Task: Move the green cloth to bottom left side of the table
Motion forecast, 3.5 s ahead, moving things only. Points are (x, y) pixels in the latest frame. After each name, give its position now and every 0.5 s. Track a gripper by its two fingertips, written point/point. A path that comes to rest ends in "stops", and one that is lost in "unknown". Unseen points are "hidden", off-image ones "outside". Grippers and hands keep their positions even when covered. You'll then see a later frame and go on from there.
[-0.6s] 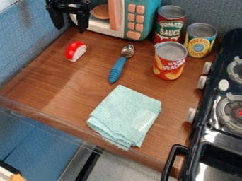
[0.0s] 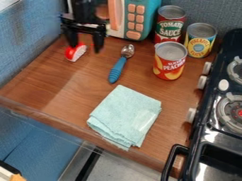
folded light green cloth: (125, 116) (125, 116) (125, 115) (122, 114) (109, 105) (79, 94) (67, 94) (56, 94)
black robot gripper: (74, 48)/(97, 53) (84, 70)/(107, 77) (95, 92)/(118, 101) (101, 108)/(124, 119) (88, 99)/(110, 109) (60, 89)/(80, 98) (47, 90)/(68, 97) (35, 91)/(56, 97)

